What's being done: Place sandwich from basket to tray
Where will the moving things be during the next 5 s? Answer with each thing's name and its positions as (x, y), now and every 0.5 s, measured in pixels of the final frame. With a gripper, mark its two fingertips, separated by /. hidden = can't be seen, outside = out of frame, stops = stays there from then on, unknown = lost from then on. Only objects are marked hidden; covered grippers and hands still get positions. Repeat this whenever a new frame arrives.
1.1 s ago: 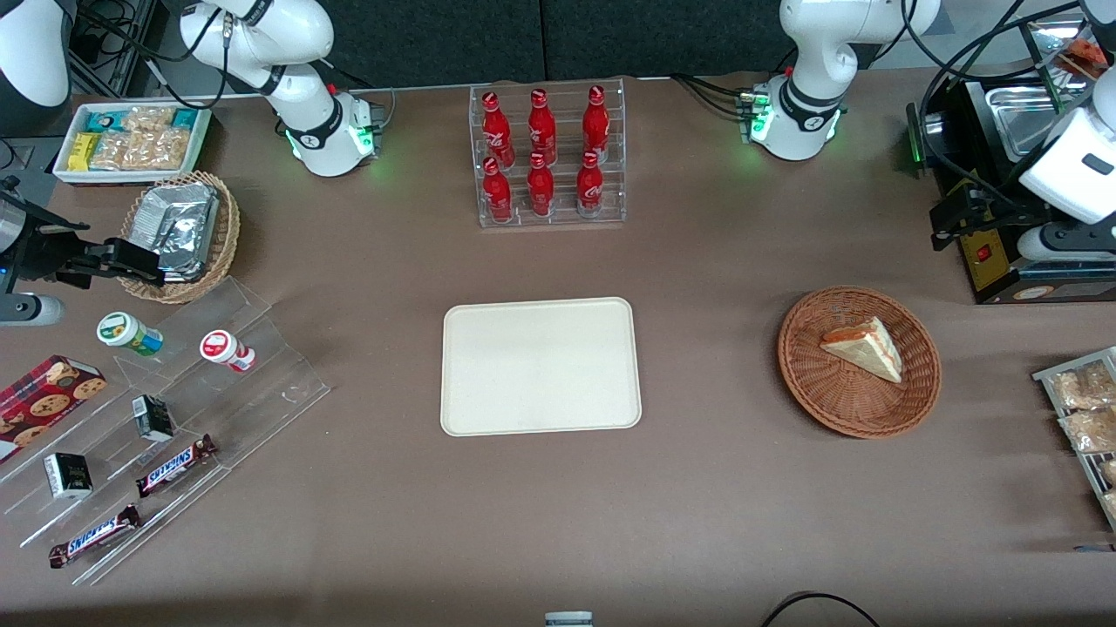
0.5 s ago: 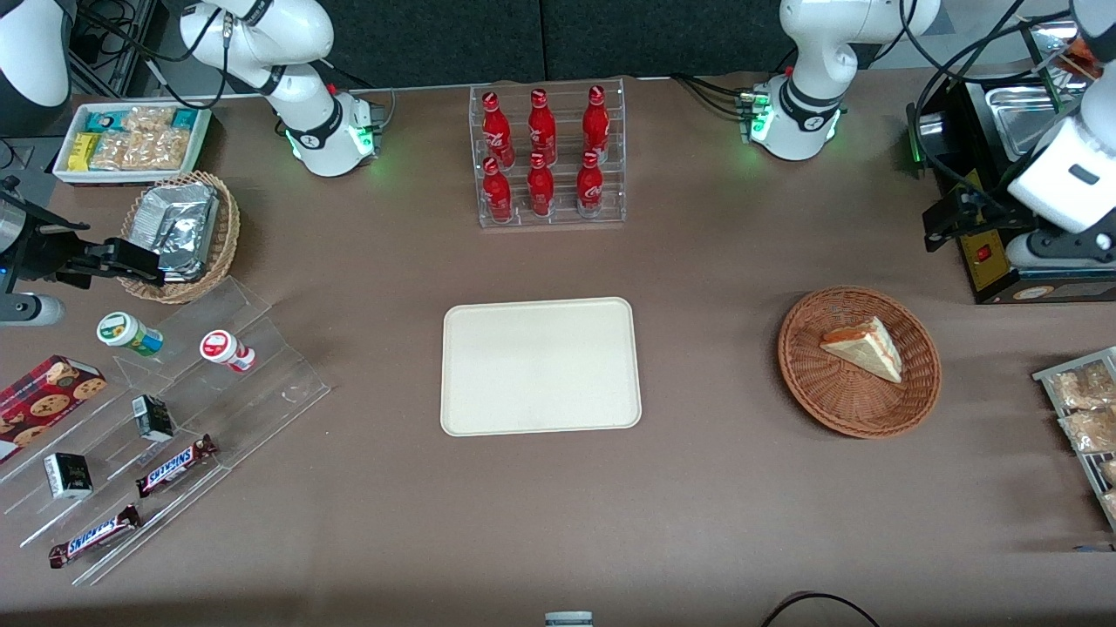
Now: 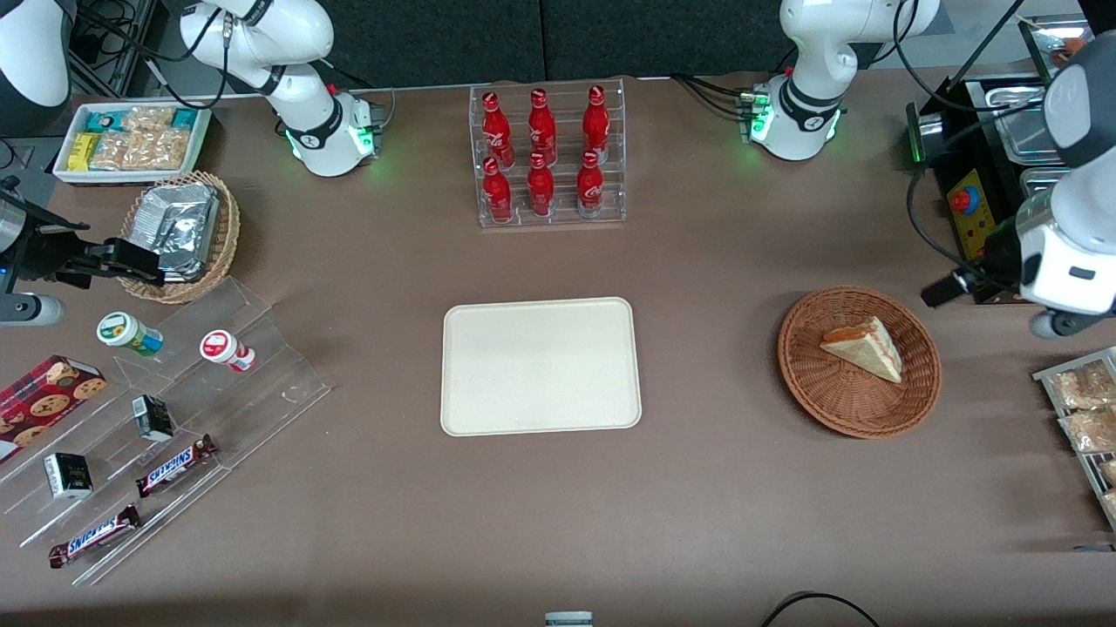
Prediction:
triangular sandwich: (865, 348) (865, 348) (865, 348) (865, 348) (865, 348) (850, 344) (764, 326) (630, 315) (536, 328) (534, 340) (546, 348)
gripper: (929, 298)/(984, 269) (920, 339)/(944, 296) (887, 347)/(906, 305) (874, 368)/(887, 327) (865, 363)/(874, 334) (858, 353)/(864, 338) (771, 318)/(778, 310) (618, 288)/(628, 284) (520, 315)/(530, 313) (531, 326)/(540, 326) (546, 341)/(555, 340)

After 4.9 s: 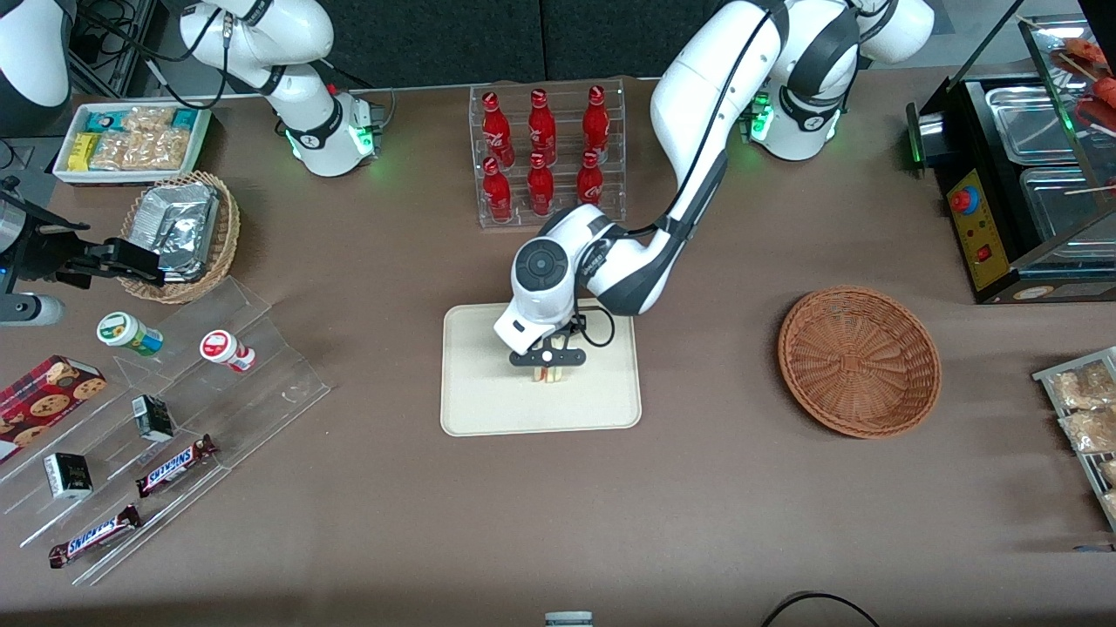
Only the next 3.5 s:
gripper: (546, 338)/(554, 337) (543, 343)/(554, 342) (536, 334)/(579, 332) (628, 329)/(684, 315) (826, 263)/(891, 257) (904, 231)/(973, 232) (926, 227)/(1002, 226) (927, 227)/(1003, 227)

